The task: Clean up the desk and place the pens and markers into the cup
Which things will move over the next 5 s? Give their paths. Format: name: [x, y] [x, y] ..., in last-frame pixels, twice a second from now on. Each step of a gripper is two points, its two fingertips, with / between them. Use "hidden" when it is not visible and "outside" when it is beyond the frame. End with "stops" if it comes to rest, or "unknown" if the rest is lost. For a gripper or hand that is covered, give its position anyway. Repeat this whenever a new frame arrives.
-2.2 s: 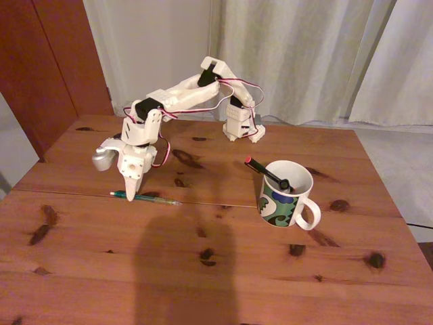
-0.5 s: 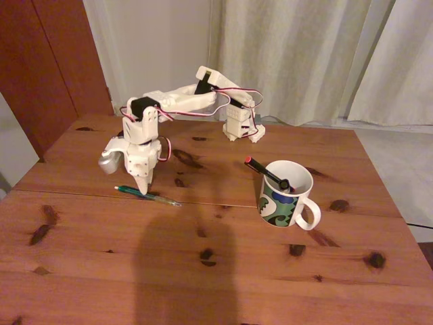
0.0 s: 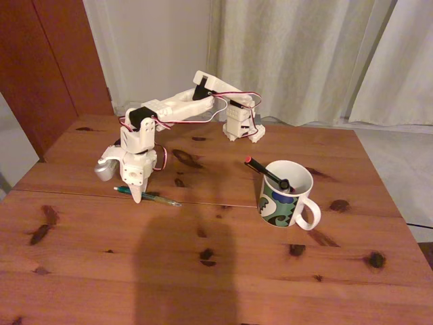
teal pen: [147, 196] [145, 198] [145, 198] [145, 198] [139, 196] [134, 195] [135, 192] [144, 188] [147, 181] [150, 165] [148, 157]
gripper: [139, 203]/[141, 197] [138, 201]/[139, 200] [139, 201]/[139, 200] [141, 202]/[142, 201] [141, 202]/[142, 201] [137, 201]/[137, 200] [129, 195]/[130, 193] [139, 192]/[139, 190] [144, 193]/[144, 191] [145, 166]/[144, 164] [144, 163]/[143, 162]

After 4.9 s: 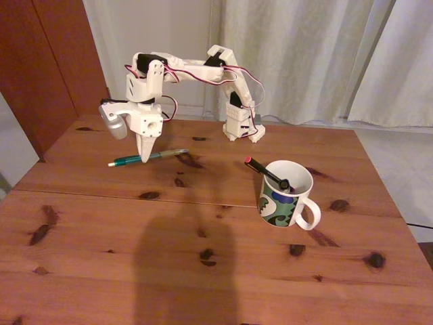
teal pen: [148, 157] [148, 157] [152, 130] [150, 121] [153, 119] [160, 121] [171, 117] [184, 112] [196, 106] [198, 101] [199, 101]
gripper: [144, 163]/[143, 162] [144, 163]/[143, 162] [154, 138]/[153, 136] [149, 125]/[148, 124] [146, 115]/[145, 114] [157, 124]/[156, 123] [165, 128]/[164, 128] [186, 120]/[185, 120] [193, 111]/[192, 110] [197, 104]/[195, 104] [193, 104]/[192, 104]

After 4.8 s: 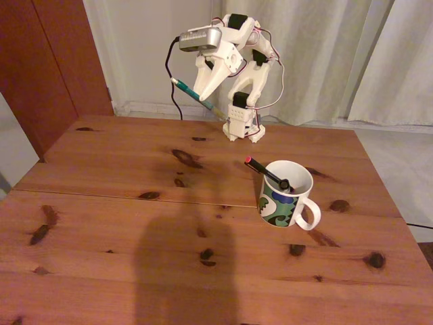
teal pen: [200, 100] [197, 101] [196, 105] [198, 118] [196, 122] [197, 123] [224, 124] [257, 126] [267, 110] [268, 108] [271, 112]
gripper: [198, 103]/[196, 103] [189, 106]/[187, 106] [194, 110]/[192, 111] [195, 121]/[193, 120] [194, 123]/[192, 122] [195, 124]/[193, 124] [195, 124]/[193, 124] [260, 133]/[257, 133] [272, 106]/[270, 106] [272, 105]/[269, 105] [273, 118]/[270, 118]

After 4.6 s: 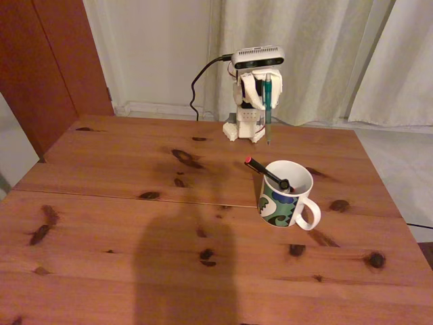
teal pen: [268, 108] [272, 112] [275, 116] [276, 127] [276, 135] [273, 151] [270, 183] stops
gripper: [272, 105]/[269, 106] [273, 123]/[270, 123] [281, 118]/[278, 119] [282, 134]/[278, 135] [280, 139]/[277, 140] [279, 145]/[275, 145] [279, 145]/[269, 147] [270, 163]/[270, 163] [260, 158]/[260, 158] [250, 159]/[250, 159] [248, 164]/[248, 164]

